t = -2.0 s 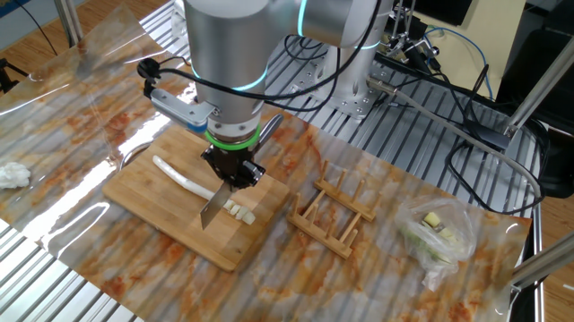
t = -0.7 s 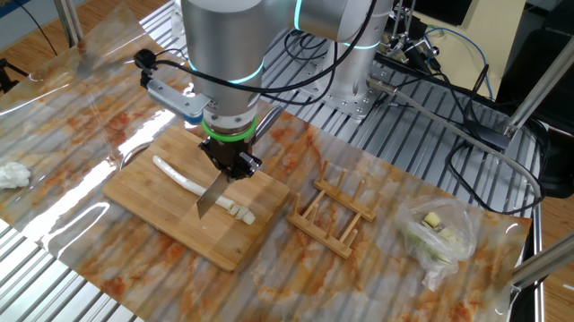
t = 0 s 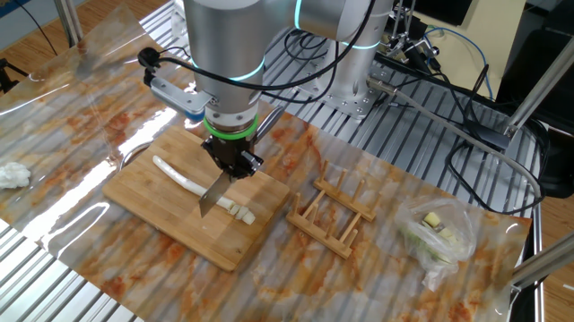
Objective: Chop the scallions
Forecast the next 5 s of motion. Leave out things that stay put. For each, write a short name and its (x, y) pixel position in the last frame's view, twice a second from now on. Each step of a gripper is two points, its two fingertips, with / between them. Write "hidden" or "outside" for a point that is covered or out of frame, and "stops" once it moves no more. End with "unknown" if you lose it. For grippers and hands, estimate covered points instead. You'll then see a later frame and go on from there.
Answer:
steel kitchen knife: (238, 165) (236, 169) (235, 174) (236, 181) (236, 183) (236, 177) (234, 173) (231, 176) (228, 178) (227, 171) (226, 165)
gripper: (234, 178)/(233, 177) (231, 184)/(231, 184) (232, 186)/(232, 185) (233, 197)/(232, 197) (233, 197)/(233, 197) (233, 189)/(233, 189) (231, 181)/(231, 180) (227, 179)/(226, 178) (226, 192)/(226, 191) (226, 190)/(226, 190) (225, 177)/(225, 177)

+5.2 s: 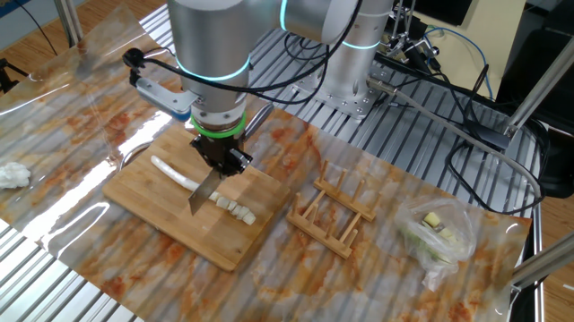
gripper: (224, 175)/(224, 175) (222, 172)/(221, 172) (220, 174)/(219, 174) (219, 187)/(218, 187) (216, 186)/(216, 186) (216, 173)/(216, 172) (215, 170)/(215, 170) (213, 171)/(212, 171) (215, 184)/(214, 184) (214, 183)/(214, 183) (214, 167)/(214, 167)

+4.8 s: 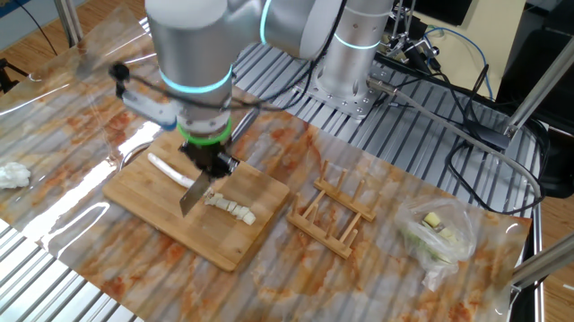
steel kitchen knife: (216, 165) (215, 155) (213, 152) (212, 159) (213, 164) (210, 156) (209, 147) (207, 150) (205, 158) (205, 159) (204, 143)
gripper: (214, 176)/(213, 176) (212, 166)/(211, 165) (210, 163)/(209, 163) (209, 173)/(208, 173) (210, 178)/(210, 178) (207, 169)/(207, 169) (206, 161)/(206, 160) (204, 160)/(203, 159) (203, 173)/(202, 173) (203, 172)/(203, 172) (202, 159)/(201, 159)

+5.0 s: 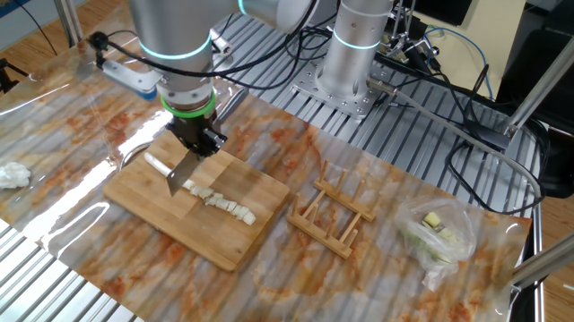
steel kitchen knife: (204, 143) (200, 143) (198, 149) (197, 157) (197, 150) (195, 141) (193, 140) (192, 144) (190, 148) stops
gripper: (202, 157)/(201, 157) (197, 157)/(196, 157) (196, 163)/(196, 163) (196, 170)/(195, 170) (195, 161)/(194, 160) (192, 152)/(192, 152) (190, 155)/(190, 155) (189, 155)/(189, 155) (188, 163)/(187, 162) (189, 167)/(189, 167) (189, 159)/(188, 159)

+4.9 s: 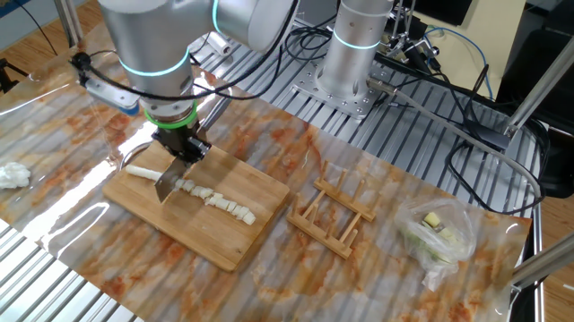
steel kitchen knife: (189, 151) (184, 140) (182, 142) (180, 148) (179, 154) (175, 152) (166, 145) (168, 149) (169, 155) (169, 156) (166, 145)
gripper: (189, 159)/(188, 159) (182, 153)/(182, 153) (180, 154)/(180, 154) (178, 164)/(177, 164) (178, 166)/(178, 166) (176, 159)/(175, 159) (166, 157)/(165, 157) (168, 161)/(168, 161) (170, 167)/(169, 167) (170, 164)/(169, 164) (164, 153)/(164, 153)

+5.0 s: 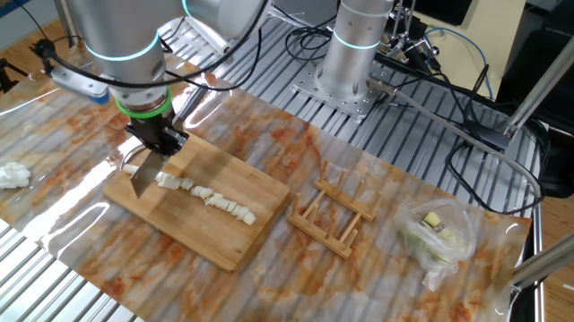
steel kitchen knife: (166, 145) (157, 140) (159, 142) (157, 150) (154, 149) (146, 141) (143, 139) (144, 138) (143, 141) (144, 146) (144, 151)
gripper: (165, 156)/(165, 156) (158, 153)/(158, 153) (158, 158)/(158, 158) (160, 167)/(160, 167) (153, 161)/(153, 161) (147, 154)/(146, 154) (146, 152)/(146, 152) (146, 151)/(146, 151) (145, 156)/(145, 155) (146, 163)/(146, 163) (147, 166)/(146, 166)

